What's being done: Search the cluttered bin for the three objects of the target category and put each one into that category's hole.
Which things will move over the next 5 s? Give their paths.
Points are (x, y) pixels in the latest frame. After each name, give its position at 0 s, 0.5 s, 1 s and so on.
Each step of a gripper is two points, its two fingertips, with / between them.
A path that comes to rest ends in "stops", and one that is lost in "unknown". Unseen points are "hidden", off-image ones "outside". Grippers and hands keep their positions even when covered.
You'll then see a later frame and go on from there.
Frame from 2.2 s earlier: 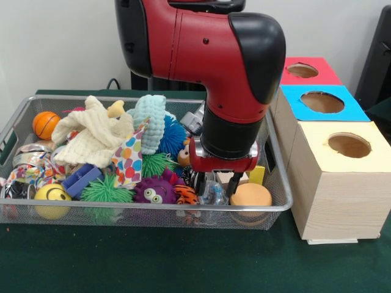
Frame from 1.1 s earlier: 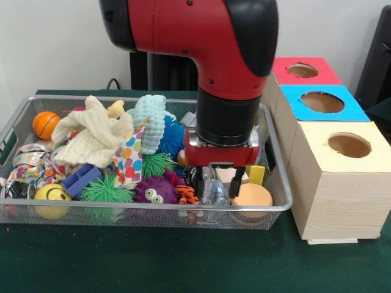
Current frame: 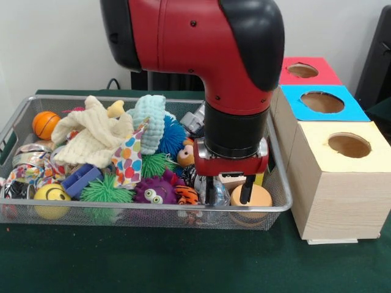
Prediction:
gripper: (237, 203)/(211, 205) (233, 193)/(209, 195) (233, 164)/(209, 166) (230, 173)/(207, 175) (227, 177)/(204, 179) (219, 176)/(196, 178) (214, 177)/(191, 178) (220, 180)/(196, 181) (230, 186)/(206, 187) (228, 194)/(205, 195) (223, 194)/(200, 196)

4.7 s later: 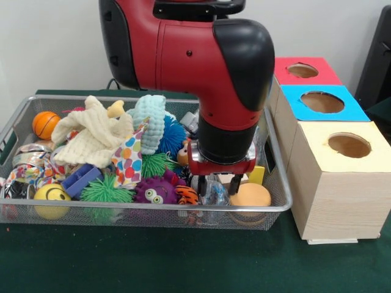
crumpled clear plastic bag with blue stripe: (214, 199) (210, 199) (209, 199) (208, 200) stops
gripper: (226, 194)/(203, 196) (220, 195)/(197, 196) (216, 203)/(193, 205) (216, 205)/(193, 206) (215, 205)/(194, 206) (214, 206)/(194, 207) (213, 206)/(193, 207) (212, 205)/(192, 206) stops

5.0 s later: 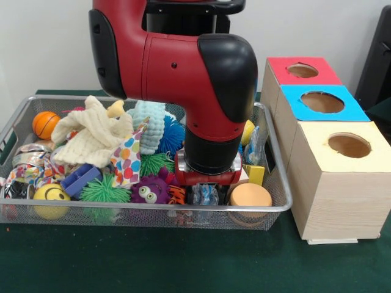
crumpled clear plastic bag with blue stripe: (205, 200) (205, 200) (205, 200) (205, 197) (206, 176) (211, 136) (216, 107) (249, 92) (270, 83) (288, 73) (312, 62)
gripper: (212, 205)/(189, 206) (211, 205)/(191, 206) (211, 205)/(191, 206) (211, 204)/(192, 205) (214, 174)/(194, 175) (218, 137)/(197, 137) (230, 107)/(208, 106) (266, 90)/(247, 91) (281, 88)/(263, 89) (297, 73)/(280, 74) (327, 62)/(309, 62)

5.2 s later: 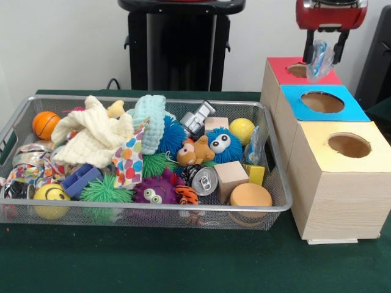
crumpled clear plastic bag with blue stripe: (320, 60) (299, 73) (294, 76) (294, 77) (298, 78) (310, 85) (319, 96) hidden hidden hidden hidden
gripper: (326, 63)/(308, 63) (304, 74)/(290, 74) (298, 78)/(284, 78) (299, 78)/(285, 77) (301, 78)/(288, 77) (314, 85)/(300, 85) (327, 96)/(313, 96) (309, 121)/(296, 121) (311, 134)/(298, 133) (313, 134)/(297, 133) (317, 136)/(296, 135)

